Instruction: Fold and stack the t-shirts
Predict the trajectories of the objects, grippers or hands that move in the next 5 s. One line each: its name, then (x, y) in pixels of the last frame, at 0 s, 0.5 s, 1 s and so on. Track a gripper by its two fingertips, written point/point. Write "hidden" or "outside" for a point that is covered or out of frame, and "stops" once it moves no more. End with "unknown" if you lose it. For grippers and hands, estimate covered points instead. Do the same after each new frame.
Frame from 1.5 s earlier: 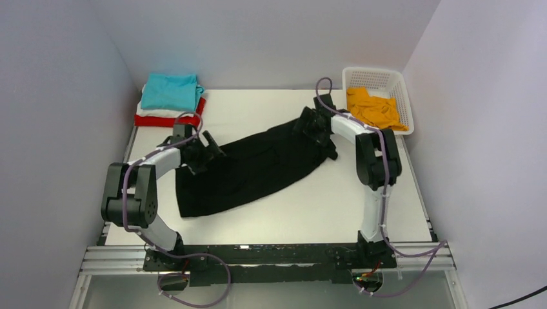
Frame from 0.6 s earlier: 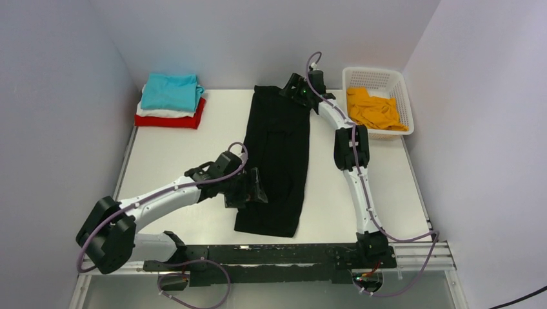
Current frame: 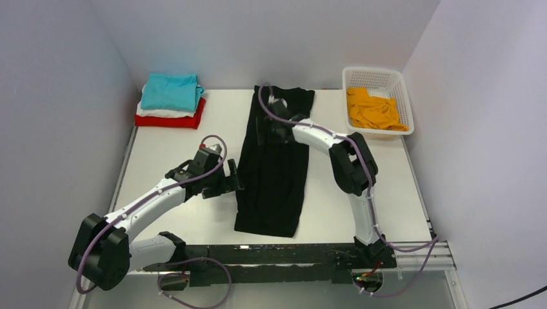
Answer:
black t-shirt: (275, 161) (278, 155) (280, 149) (280, 148) (280, 148) (280, 150) (283, 160) (282, 166) (281, 169) (280, 152) (281, 143)
robot's left gripper: (221, 193)/(243, 187) (224, 192)/(244, 187) (233, 196)/(253, 193) (245, 200)/(259, 198) (255, 199)/(261, 198) (258, 205)/(258, 205) (255, 219)/(255, 219) (248, 225)/(248, 225) (251, 229)/(251, 229) (255, 190)/(255, 190) (255, 150)/(255, 150)
robot's right gripper: (261, 141)/(283, 140) (265, 135)/(286, 136) (270, 137)/(291, 135) (288, 171)/(311, 171) (296, 198)/(315, 202) (305, 211)/(305, 211) (308, 226)/(309, 226) (312, 231)/(312, 231) (307, 228)/(307, 228) (304, 191)/(304, 192) (306, 157)/(307, 157)

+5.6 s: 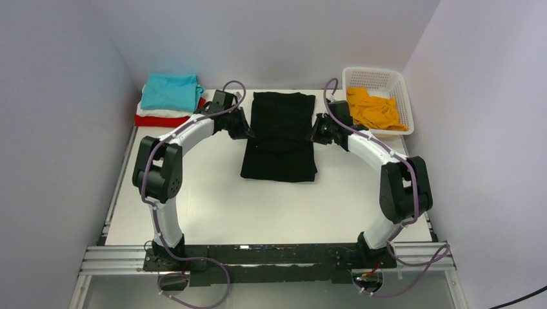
black t-shirt: (280, 137) (281, 136) (281, 136) (281, 136) (281, 136) (281, 136) (281, 136) (281, 136) (280, 148) (275, 167) (273, 165)
robot's left gripper: (254, 136)/(254, 136) (249, 131)/(260, 126) (233, 142)/(252, 135) (242, 164)/(252, 159) (247, 162)/(253, 160) (250, 162)/(252, 161) (251, 162)/(251, 162) (251, 163)/(251, 163) (248, 175)/(248, 175) (240, 199)/(240, 199) (241, 181)/(241, 181)
robot's right gripper: (307, 138)/(308, 138) (305, 130)/(313, 131) (281, 139)/(299, 140) (264, 146)/(281, 148) (268, 117)/(284, 120) (297, 123)/(316, 127) (302, 164)/(319, 171) (304, 165)/(313, 170) (310, 183)/(311, 184) (309, 204)/(309, 204) (307, 182)/(308, 182)

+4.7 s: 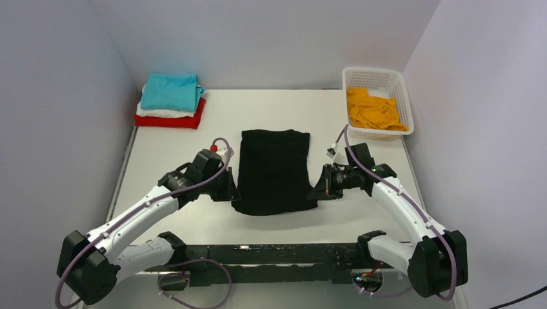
black t-shirt: (273, 173) (273, 158) (273, 150) (273, 147) (273, 145) (273, 144) (273, 143) (273, 141) (274, 144) (276, 158) (276, 167)
robot's left gripper: (240, 197)/(240, 197) (239, 158)/(239, 158) (242, 127)/(242, 127) (246, 122)/(246, 122) (239, 124)/(250, 119) (237, 119)/(254, 112) (238, 128)/(256, 122) (253, 110)/(269, 107) (259, 119)/(273, 113) (248, 146)/(264, 139) (239, 136)/(258, 131)
robot's right gripper: (309, 198)/(309, 198) (306, 160)/(307, 161) (309, 136)/(310, 136) (308, 134)/(308, 135) (300, 120)/(310, 130) (288, 128)/(304, 135) (275, 116)/(290, 122) (284, 116)/(297, 123) (289, 117)/(299, 127) (285, 135)/(297, 145) (307, 125)/(324, 130)

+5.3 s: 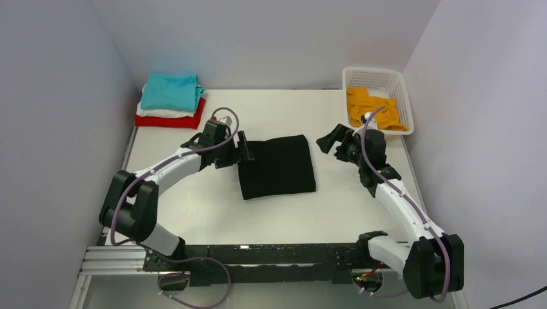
black t-shirt: (276, 167) (279, 166) (272, 158) (243, 135) (202, 101) (194, 93) (188, 91) (182, 90) (177, 88) stops
robot's left gripper: (234, 163)/(254, 157) (246, 165)/(259, 162) (257, 156)/(257, 156) (220, 117)/(220, 117) (192, 78)/(193, 78) (188, 68)/(188, 68) (178, 55)/(179, 55) (163, 59)/(163, 59) (141, 65)/(152, 68) (136, 67)/(161, 66) (154, 79)/(176, 76)
robot's right gripper: (318, 140)/(336, 146) (321, 149)/(342, 155) (327, 146)/(348, 153) (330, 146)/(352, 152) (334, 146)/(358, 152) (337, 149)/(360, 156) stops

